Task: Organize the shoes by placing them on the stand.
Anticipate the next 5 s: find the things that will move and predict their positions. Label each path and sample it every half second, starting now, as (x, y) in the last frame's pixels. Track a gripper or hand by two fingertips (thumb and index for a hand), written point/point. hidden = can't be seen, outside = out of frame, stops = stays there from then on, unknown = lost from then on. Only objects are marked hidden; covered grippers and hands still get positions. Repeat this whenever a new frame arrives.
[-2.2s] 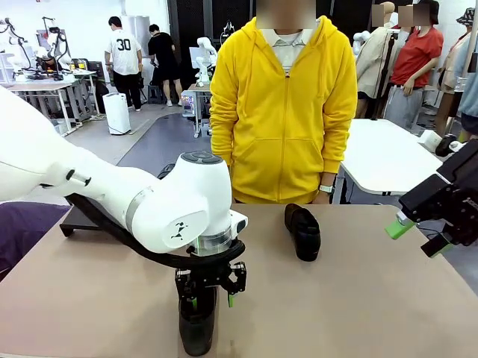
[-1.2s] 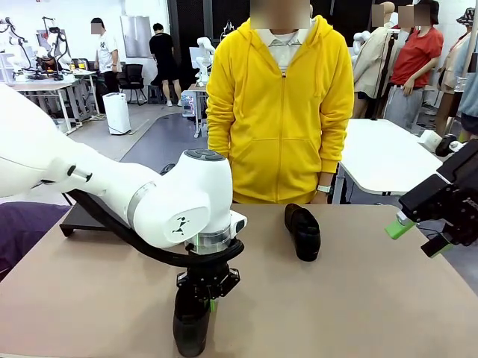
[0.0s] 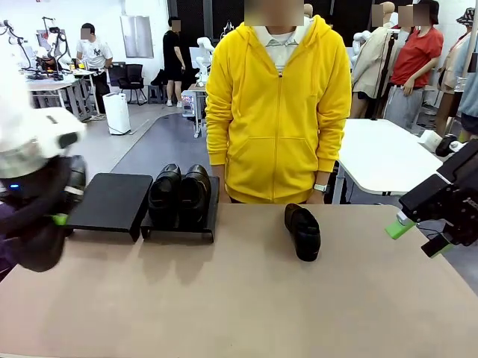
black leather shoe: (49, 216) (45, 218) (53, 201) (62, 184) (70, 180) (79, 185) (83, 188) (90, 197) stops
robot's left gripper: (67, 221)/(65, 221) (54, 223)/(52, 222) (64, 213)/(62, 213) (68, 186)/(67, 186) (78, 183)/(76, 183) (86, 188)/(85, 187) (89, 192)/(88, 192) (96, 193)/(83, 191) (101, 189)/(73, 184) (99, 183)/(64, 181) (45, 211)/outside

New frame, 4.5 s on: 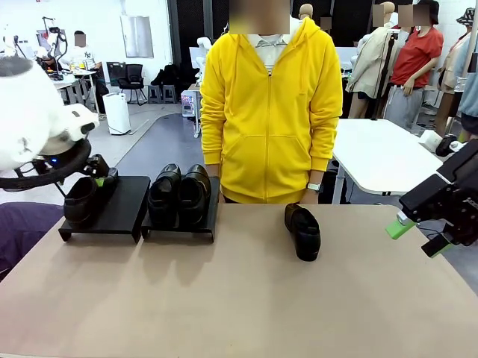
hand on the right: (299, 211)/(304, 222) (299, 210)/(304, 222) (300, 210)/(305, 221) (301, 210)/(306, 221) (302, 210)/(307, 221) (304, 210)/(309, 221) outside outside outside outside (309, 211)/(314, 222)
robot's left gripper: (99, 183)/(64, 181) (45, 211)/outside (35, 208)/outside (35, 213)/outside stops
robot's right gripper: (424, 254)/(390, 235) (424, 254)/(390, 235) (424, 254)/(390, 235) (424, 254)/(390, 235) (424, 254)/(390, 235) (393, 243)/(357, 232) (316, 223)/(287, 228) (319, 223)/(290, 227) (310, 218)/(282, 221) (302, 224)/(276, 226) (296, 227)/(277, 229)

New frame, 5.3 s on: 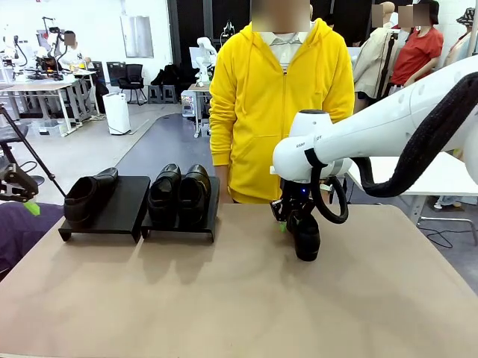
black leather shoe: (302, 231) (302, 231) (326, 216) (364, 238) (353, 254) (309, 267) (273, 277) (242, 286) (235, 289) stops
robot's right gripper: (294, 229)/(282, 230) (291, 229)/(290, 229) (316, 211)/(315, 211) (356, 227)/(355, 227) (362, 233)/(360, 233) (311, 245)/(310, 245) (246, 271)/(245, 271) (229, 281)/(227, 281) (230, 278)/(218, 279) (256, 244)/(225, 242) (377, 235)/(351, 226)

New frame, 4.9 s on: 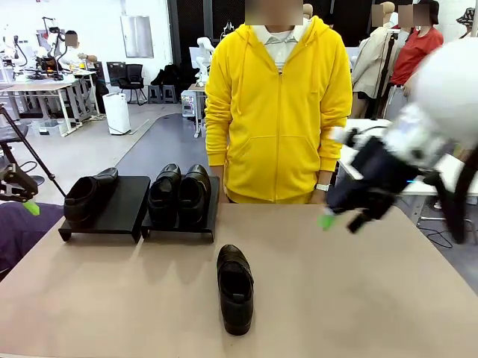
robot's left gripper: (34, 213)/outside (34, 213)/outside (34, 213)/outside (34, 213)/outside (106, 226)/(61, 248) (237, 251)/(198, 270) (239, 271)/(201, 281) (239, 291)/(200, 298) (232, 291)/(201, 297) (225, 291)/(213, 294) (222, 291)/(221, 291)
robot's right gripper: (353, 233)/(325, 227) (419, 243)/(392, 227) stops

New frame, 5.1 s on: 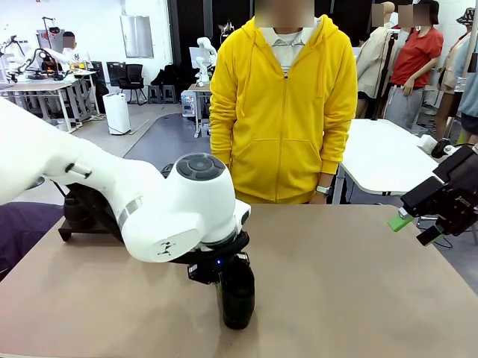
black leather shoe: (238, 284) (195, 234) (116, 179) (102, 179) (110, 180) (110, 174) (114, 181) (120, 186) (122, 189) (122, 192) (122, 195)
robot's left gripper: (223, 287)/(221, 287) (185, 242)/(183, 242) (87, 179)/(86, 179) (82, 182)/(81, 182) (87, 180)/(86, 180) (92, 177)/(90, 177) (98, 186)/(97, 186) (105, 191)/(103, 191) (108, 194)/(104, 194) (116, 185)/(98, 188) (118, 179)/(87, 180)

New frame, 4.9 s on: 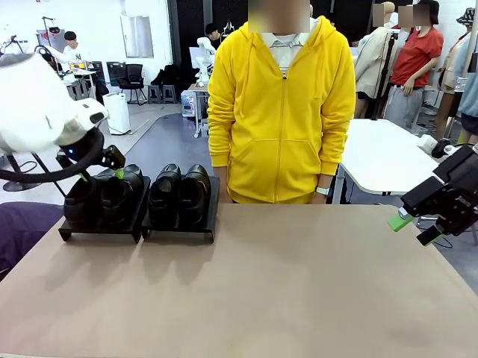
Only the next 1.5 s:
robot's left gripper: (120, 177)/(90, 179) (70, 175)/(35, 175) (46, 209)/(11, 222) (49, 207)/(14, 220)

